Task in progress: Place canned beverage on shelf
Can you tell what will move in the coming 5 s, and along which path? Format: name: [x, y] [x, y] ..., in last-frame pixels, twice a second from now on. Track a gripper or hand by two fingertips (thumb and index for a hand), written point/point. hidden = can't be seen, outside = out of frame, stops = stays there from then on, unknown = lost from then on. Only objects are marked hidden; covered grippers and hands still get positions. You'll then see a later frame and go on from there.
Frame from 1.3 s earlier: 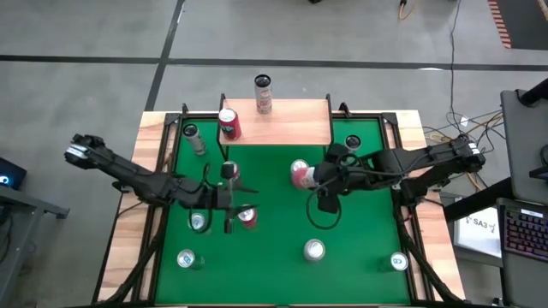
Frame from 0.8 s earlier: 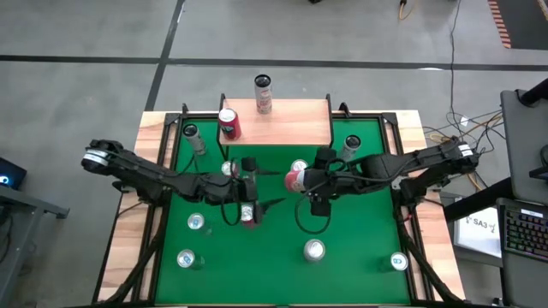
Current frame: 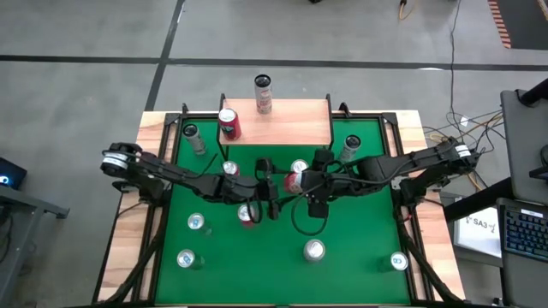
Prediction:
silver and pink beverage can: [301, 182] [296, 179] [291, 177] [282, 174] [255, 170] [249, 171] [249, 171] [255, 168] [268, 153] [283, 132] [291, 123]
human hand: outside outside outside outside outside outside [44, 20]/[51, 29] [39, 40]/[47, 47] [26, 68]/[35, 74] [10, 94]/[18, 99] outside
robot's left gripper: [294, 174]/[296, 196] [297, 174]/[300, 192] [291, 170]/[296, 187] [274, 167]/[282, 184] [249, 161]/[258, 179] [247, 162]/[256, 180] [246, 163]/[256, 181] [246, 164]/[256, 185] [248, 167]/[257, 189] [243, 188]/[244, 205] [227, 185]/[227, 191]
robot's right gripper: [299, 191]/[302, 173] [297, 192]/[300, 173] [295, 190]/[299, 166] [296, 182]/[299, 154] [277, 187]/[283, 160] [247, 186]/[255, 161] [238, 179]/[246, 156] [242, 174]/[249, 156] [265, 150]/[270, 132] [274, 128]/[278, 113] [282, 128]/[287, 115]

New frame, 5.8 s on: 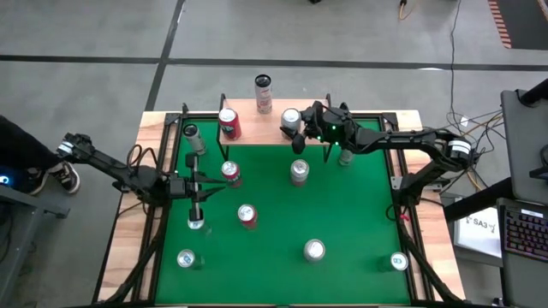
robot's right gripper: [280, 125]/[288, 113] [282, 128]/[289, 116] [282, 128]/[290, 115] [283, 123]/[294, 109] [282, 115]/[294, 101] [281, 114]/[293, 100] [278, 128]/[288, 115] [284, 121]/[285, 120] [285, 119]/[286, 119] [284, 121]/[284, 121] [291, 120]/[291, 120]

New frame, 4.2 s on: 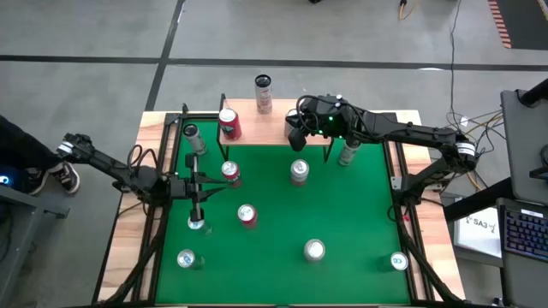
robot's left gripper: [225, 184]/[226, 187] [225, 184]/[226, 187] [228, 187]/[228, 189] [229, 187]/[229, 190] [231, 189]/[232, 192] [235, 191]/[235, 194] stops
robot's right gripper: [286, 119]/[286, 119] [289, 118]/[289, 118] [293, 121]/[293, 121] [298, 118]/[298, 118] [314, 125]/[314, 125] [303, 128]/[303, 128] [308, 121]/[308, 121] [291, 114]/[291, 113] [288, 117]/[288, 117] stops

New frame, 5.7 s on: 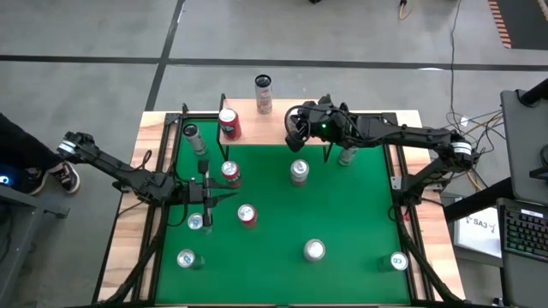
robot's right gripper: [290, 117]/[291, 117] [290, 117]/[290, 117] [292, 117]/[292, 117] [290, 109]/[290, 108] [292, 110]/[292, 110] [300, 112]/[300, 112] [298, 114]/[298, 114] [296, 106]/[296, 106] [278, 115]/[278, 115] stops

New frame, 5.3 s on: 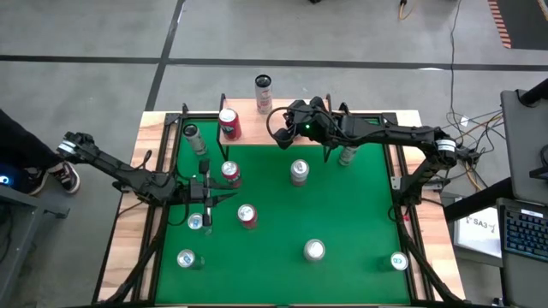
silver and pink beverage can: [294, 124] [295, 124] [296, 124] [297, 122] [298, 119] [299, 119] [297, 119] [296, 119] [297, 116] stops
robot's right gripper: [284, 116]/[284, 116] [288, 116]/[288, 116] [291, 132]/[292, 132] [295, 124]/[295, 124] [296, 123]/[296, 123] [302, 131]/[302, 131] [308, 130]/[308, 130] [306, 123]/[306, 123] [296, 128]/[297, 128] [292, 127]/[292, 127] [293, 120]/[294, 120]

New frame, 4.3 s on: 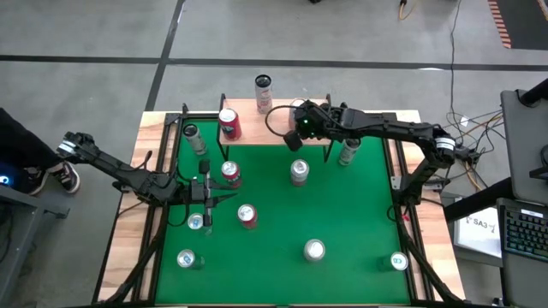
silver and pink beverage can: [298, 115] [298, 114] [299, 113] [299, 111] [299, 109] [300, 108] stops
robot's right gripper: [295, 125]/[295, 125] [292, 123]/[292, 123] [293, 125]/[293, 124] [300, 123]/[300, 122] [298, 123]/[298, 123] [295, 120]/[296, 120] [299, 121]/[299, 121] [298, 125]/[298, 125] [283, 142]/[283, 142] [274, 155]/[274, 155] [273, 162]/[273, 162]

